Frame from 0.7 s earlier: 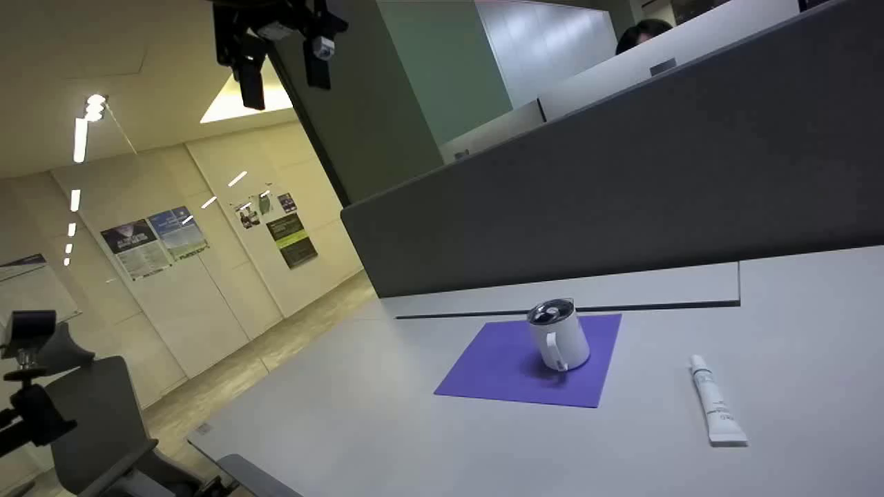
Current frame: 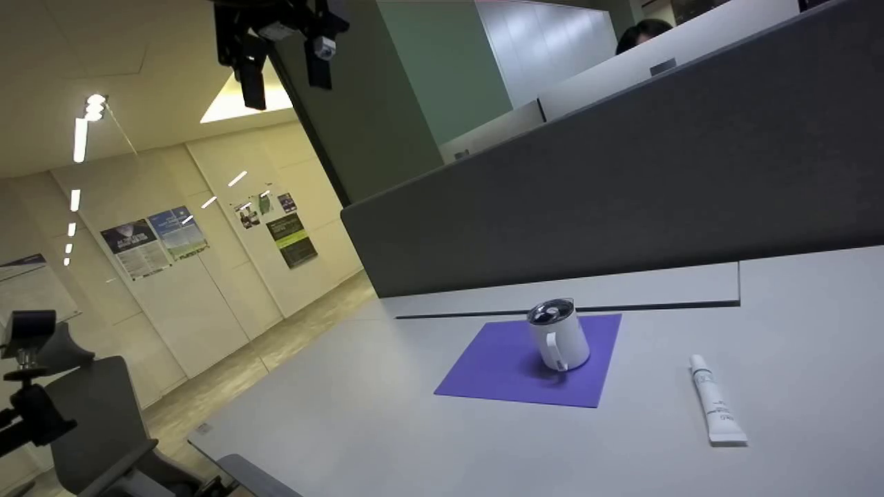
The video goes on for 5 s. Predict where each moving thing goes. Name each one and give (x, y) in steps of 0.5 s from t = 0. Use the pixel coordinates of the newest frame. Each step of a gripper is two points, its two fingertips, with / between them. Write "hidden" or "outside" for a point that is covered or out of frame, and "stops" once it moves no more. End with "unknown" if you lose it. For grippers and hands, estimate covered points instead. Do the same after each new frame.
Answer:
gripper: (321, 89)/(260, 108) (415, 77)/(349, 108) (498, 146)/(471, 160) (510, 192)/(506, 194) (511, 189)/(507, 190) (512, 195)/(511, 195) (513, 248)/(513, 249) (530, 284)/(529, 284) (538, 299)/(538, 299) (543, 310)/(543, 310) (543, 319)/(543, 320)

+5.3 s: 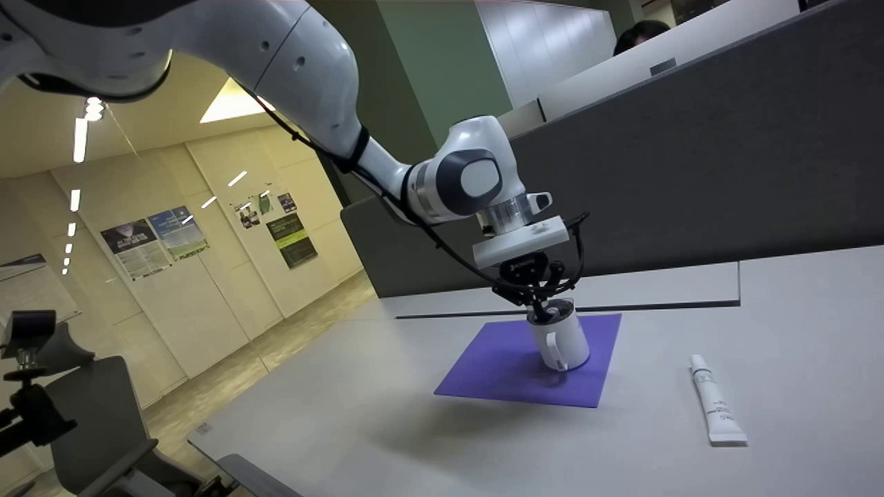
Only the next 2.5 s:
gripper: (544, 319)/(543, 320) (549, 315)/(549, 315) (547, 314)/(547, 314) (542, 265)/(537, 266) (565, 222)/(530, 232) (574, 211)/(519, 227)

